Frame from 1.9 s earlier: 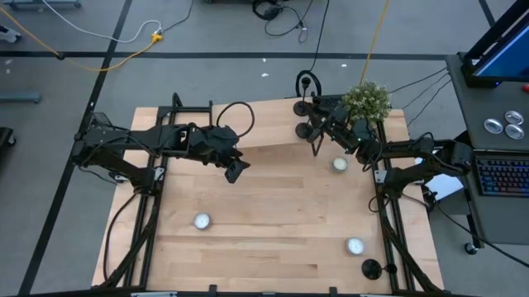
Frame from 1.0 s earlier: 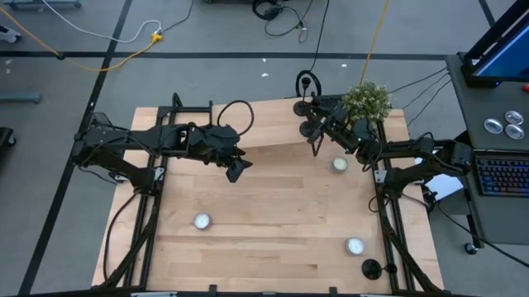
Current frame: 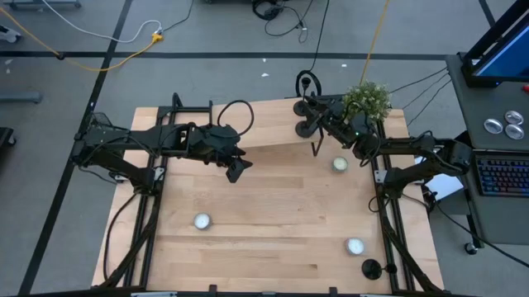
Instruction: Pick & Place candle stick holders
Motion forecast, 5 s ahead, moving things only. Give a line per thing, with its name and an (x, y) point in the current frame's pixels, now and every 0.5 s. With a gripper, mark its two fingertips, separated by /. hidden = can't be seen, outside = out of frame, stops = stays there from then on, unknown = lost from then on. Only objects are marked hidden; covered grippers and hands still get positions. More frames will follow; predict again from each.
robot's left gripper: (246, 153)/(252, 163) (246, 154)/(252, 165) (246, 156)/(252, 167) (246, 156)/(252, 167) (246, 157)/(252, 168) (246, 162)/(252, 174) (253, 174)/(258, 186) (250, 194)/(254, 205) (249, 196)/(252, 208) (252, 197)/(253, 209) (254, 194)/(255, 207)
robot's right gripper: (301, 100)/(305, 96) (297, 103)/(301, 99) (296, 105)/(303, 97) (293, 113)/(302, 101) (301, 115)/(311, 104) (312, 136)/(320, 124) (322, 170)/(323, 157) (327, 187)/(328, 175) (332, 200)/(326, 187) (357, 228)/(349, 214) (389, 253)/(384, 240)

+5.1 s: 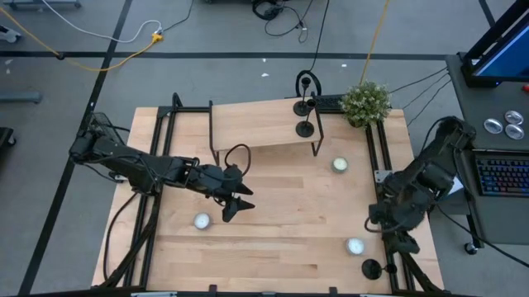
robot's right gripper: (389, 256)/(385, 242) (392, 272)/(391, 257) (390, 275)/(391, 260) (393, 273)/(394, 258) (390, 271)/(391, 256) (393, 272)/(394, 257) (397, 278)/(394, 262) (397, 279)/(394, 263) (398, 285)/(394, 269) (399, 285)/(393, 268) (392, 277)/(388, 260)

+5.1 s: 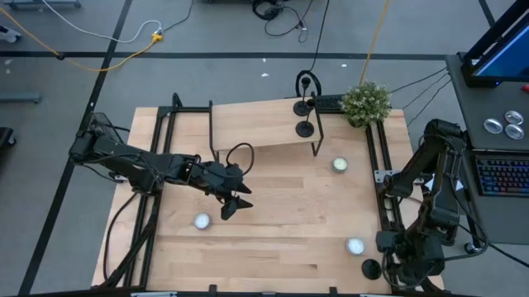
black candlestick holder: (378, 269) (378, 269) (378, 269) (378, 269) (378, 269) (378, 269) (378, 269) (378, 269) (378, 269) (378, 269) (349, 265)
robot's right gripper: (390, 274)/(387, 258) (393, 278)/(388, 261) (393, 278)/(388, 261) (393, 272)/(389, 256) (391, 266)/(389, 250) (392, 272)/(392, 257) (390, 271)/(390, 256) (389, 271)/(389, 256) (389, 269)/(389, 258) (390, 265)/(391, 264) (366, 258)/(366, 257)

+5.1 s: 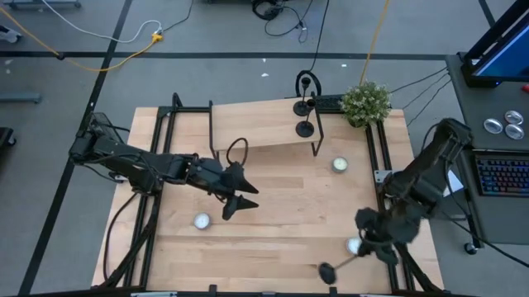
black candlestick holder: (344, 264) (299, 208) (274, 205) (269, 206) (270, 207) (271, 208) (271, 208) (271, 208) (266, 213) (274, 179) (280, 148)
robot's left gripper: (260, 192)/(259, 206) (267, 186)/(266, 198) (267, 186)/(268, 198) (279, 203)/(281, 214) (281, 200)/(283, 207) (283, 198)/(284, 203) (285, 199)/(286, 204) (285, 202)/(285, 203) (280, 208)/(280, 209) (280, 180)/(280, 180) (292, 106)/(293, 107)
robot's right gripper: (359, 253)/(359, 252) (316, 202)/(316, 202) (290, 196)/(290, 195) (286, 195)/(286, 195) (289, 198)/(289, 198) (289, 198)/(289, 198) (289, 198)/(289, 198) (289, 198)/(289, 197) (292, 200)/(291, 196) (310, 208)/(310, 204) (335, 205)/(335, 205)

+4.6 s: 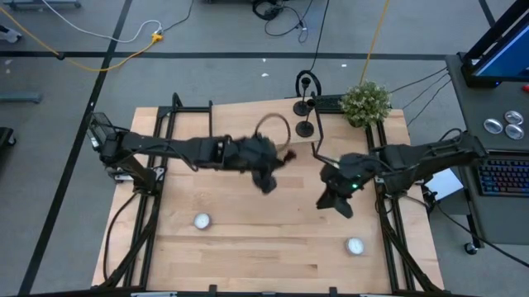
black candlestick holder: (276, 169) (281, 141) (286, 113) (288, 103) (289, 105) (288, 106) stops
robot's left gripper: (285, 160)/(286, 161) (294, 97)/(294, 98) (296, 92)/(296, 92) (290, 93)/(290, 93) (292, 95)/(293, 96) (293, 97)/(293, 98) (291, 97)/(292, 98) (291, 99)/(292, 101) (290, 98)/(294, 104) (287, 97)/(295, 108) (273, 97)/(283, 110)
robot's right gripper: (317, 208)/(317, 206) (343, 203)/(343, 203) (353, 198)/(353, 198) stops

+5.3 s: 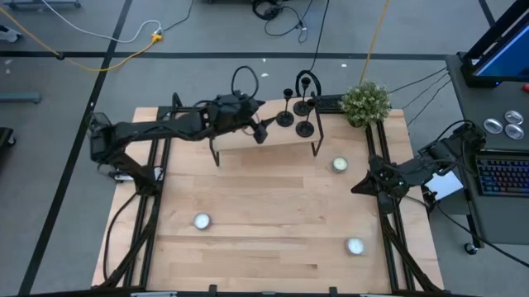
white candle in round tin: (340, 165) (340, 165) (340, 165) (340, 165) (340, 165) hidden hidden hidden hidden hidden (326, 175)
robot's left gripper: (265, 102)/(275, 117) (242, 120)/(250, 137) (233, 136)/(240, 152) (232, 140)/(237, 155) (231, 141)/(237, 156) (231, 141)/(237, 156) (231, 141)/(237, 156) (231, 141)/(237, 156) (231, 140)/(237, 155) (232, 141)/(238, 154) (255, 158)/(258, 175)
robot's right gripper: (351, 192)/(351, 192) (338, 180)/(338, 179) (344, 182)/(346, 175) (349, 167)/(356, 161) (351, 168)/(358, 164) (347, 164)/(354, 161) (346, 160)/(351, 159) (346, 163)/(349, 162) (346, 162)/(346, 162) (344, 164)/(344, 164) (330, 170)/(330, 170)

